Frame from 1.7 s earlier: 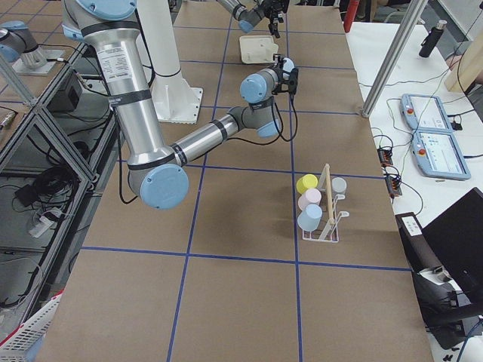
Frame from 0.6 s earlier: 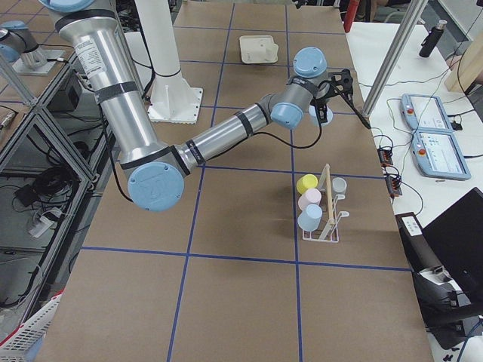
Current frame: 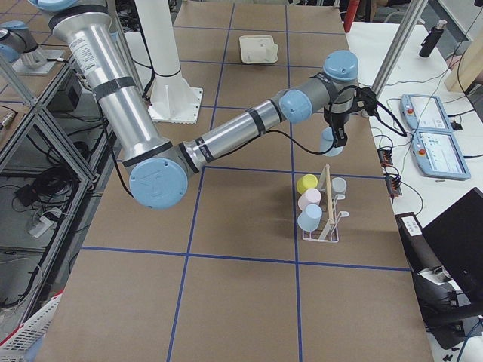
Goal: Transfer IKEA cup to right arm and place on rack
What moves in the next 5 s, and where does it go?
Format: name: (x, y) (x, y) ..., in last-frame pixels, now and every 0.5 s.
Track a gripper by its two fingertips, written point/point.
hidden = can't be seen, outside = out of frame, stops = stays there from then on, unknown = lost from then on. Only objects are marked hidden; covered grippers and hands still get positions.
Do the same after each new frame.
light blue cup: (331, 142) (336, 156) (341, 171) (346, 186) (345, 190) (343, 193) (342, 196) (341, 198) (340, 204) stops
robot's right gripper: (332, 130)/(337, 145) (351, 155)/(356, 171) (353, 172)/(358, 187) (350, 176)/(355, 192) (349, 179)/(354, 194) (346, 183)/(351, 198) (345, 185)/(349, 200) (343, 187)/(347, 202) (343, 183)/(350, 203) (348, 155)/(354, 176) (322, 135)/(324, 156)

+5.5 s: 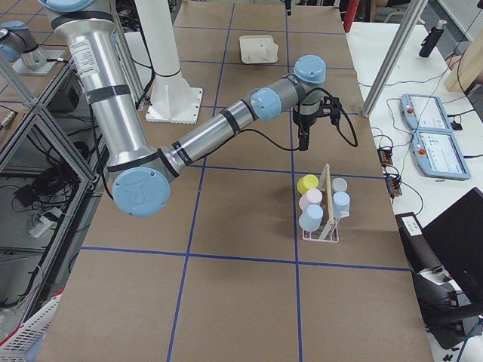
cream white cup: (270, 52) (270, 52) (270, 52) (270, 52) (270, 52) (270, 52) (270, 49) (270, 45) (268, 42) (266, 39) (263, 32)
robot's left gripper: (289, 10)/(288, 16) (280, 28)/(280, 34) (273, 38)/(272, 44) (270, 40)/(269, 47) (268, 44)/(268, 51) (267, 49)/(267, 50) (268, 48)/(268, 49) (270, 40)/(270, 41) (271, 37)/(271, 37) (264, 39)/(264, 39) (259, 37)/(259, 37)
robot's right gripper: (302, 129)/(303, 149) (296, 129)/(296, 149) (294, 130)/(295, 150) (294, 131)/(295, 151) (293, 132)/(294, 152) (293, 132)/(294, 152) (293, 131)/(293, 151) (290, 124)/(291, 144) (284, 107)/(283, 127) (279, 84)/(275, 105) (264, 60)/(262, 82)

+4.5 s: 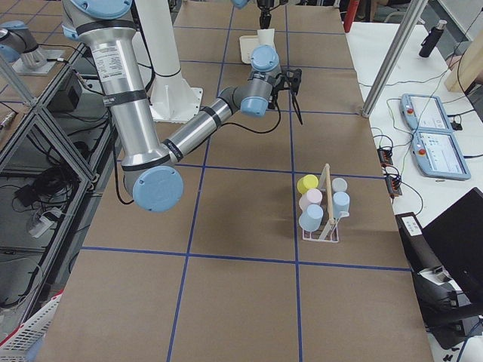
cream white cup: (266, 39) (263, 32) (260, 26) (254, 23) (247, 20) (245, 21) (243, 23) stops
robot's left gripper: (264, 39)/(264, 39) (259, 37)/(259, 37) (258, 33)/(258, 32) (251, 30)/(251, 29) (243, 27)/(244, 27) (241, 30)/(242, 29) (239, 31)/(239, 31) (238, 33)/(238, 32) (238, 34)/(238, 34) (237, 34)/(237, 34) (235, 37)/(240, 28)
robot's right gripper: (279, 83)/(274, 104) (264, 59)/(261, 82) (253, 42)/(252, 65) (248, 24)/(246, 46) (248, 19)/(246, 41) (247, 19)/(245, 41) (245, 20)/(243, 41) (243, 20)/(241, 41) (242, 21)/(240, 40) stops

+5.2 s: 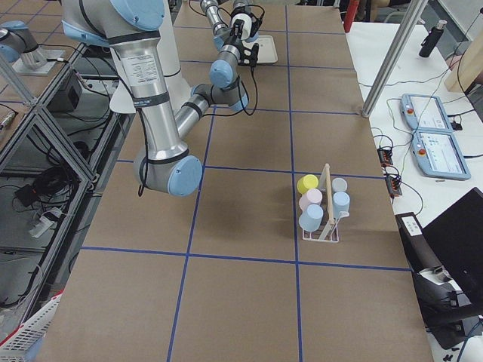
cream white cup: (241, 26) (266, 50) (290, 74) (313, 98) (329, 122) (335, 157) (343, 187) (352, 203) (349, 209) (347, 212) (346, 214)
robot's left gripper: (235, 38)/(243, 23) (252, 42)/(259, 24) (271, 39)/(277, 24) (284, 35)/(286, 26) (293, 26)/(293, 22) (295, 16)/(295, 15) (294, 9)/(292, 11) stops
robot's right gripper: (243, 22)/(241, 37) (260, 36)/(258, 52) (288, 66)/(286, 81) (310, 93)/(310, 109) (327, 113)/(328, 131) (335, 146)/(339, 163) (343, 177)/(349, 194) (354, 190)/(360, 207) (351, 196)/(356, 213) (347, 198)/(351, 216) (346, 201)/(351, 218)

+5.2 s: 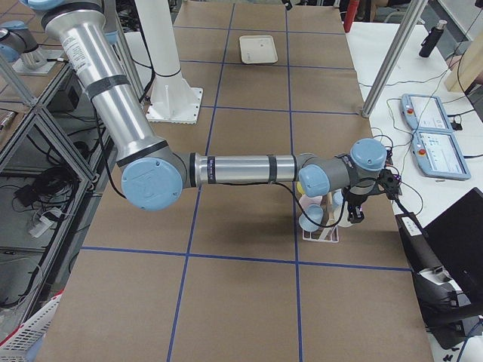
robot's left gripper: (290, 9)/(289, 10) (290, 9)/(289, 10) (291, 9)/(289, 11) (291, 9)/(289, 12) (291, 4)/(289, 9) outside/(284, 3) outside outside outside stops
robot's right gripper: (346, 202)/(350, 219) (345, 203)/(350, 220) (343, 199)/(350, 222) (346, 192)/(353, 215) (322, 192)/(327, 217) (305, 193)/(309, 219) (284, 202)/(288, 228) (275, 207)/(277, 232) stops

